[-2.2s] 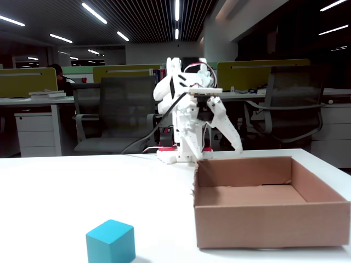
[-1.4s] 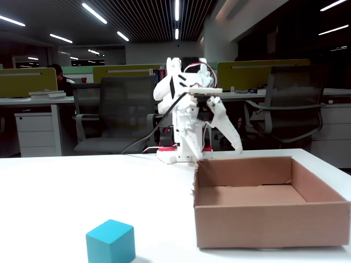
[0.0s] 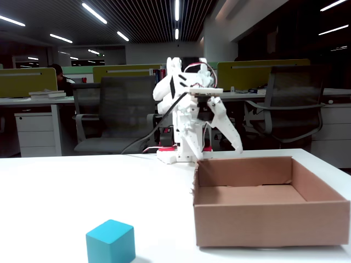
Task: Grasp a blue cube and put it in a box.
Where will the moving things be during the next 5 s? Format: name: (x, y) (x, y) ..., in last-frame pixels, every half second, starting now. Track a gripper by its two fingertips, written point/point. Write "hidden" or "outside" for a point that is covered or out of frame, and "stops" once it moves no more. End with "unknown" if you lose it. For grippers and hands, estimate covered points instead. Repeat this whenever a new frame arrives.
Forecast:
blue cube: (111, 244) (111, 244) (111, 244) (111, 244) (111, 244) (111, 244) (111, 244) (112, 245) (116, 246) (118, 246) (124, 220)
white robot gripper: (201, 160)/(240, 152) (187, 137)/(231, 129) (172, 113)/(223, 105) (151, 124)/(204, 118) (126, 157)/(177, 155) (100, 190)/(151, 192) (100, 213)/(147, 229) (100, 233)/(143, 260) (102, 236)/(137, 262) (104, 236)/(134, 261) (109, 210)/(141, 232)

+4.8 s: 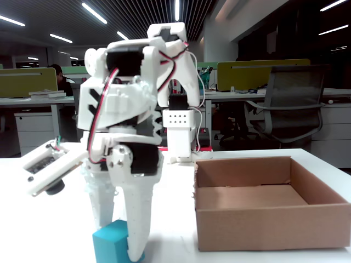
blue cube: (118, 244) (133, 182) (211, 118) (237, 139) (263, 159) (259, 188) (258, 193) stops
white robot gripper: (104, 235)/(134, 260) (116, 173)/(152, 191) (194, 123)/(233, 122) (220, 144)/(257, 142) (246, 165)/(281, 162) (243, 191)/(276, 191) (242, 194)/(280, 192) (237, 183)/(296, 175) (233, 164)/(289, 154) (227, 157)/(276, 146) (221, 149)/(264, 137)

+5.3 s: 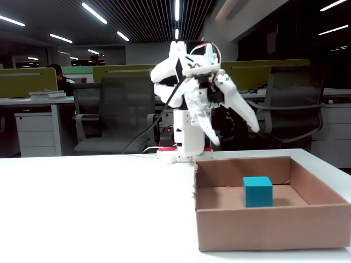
white robot gripper: (218, 145)/(257, 131) (214, 154)/(250, 143) (212, 161)/(244, 152) stops

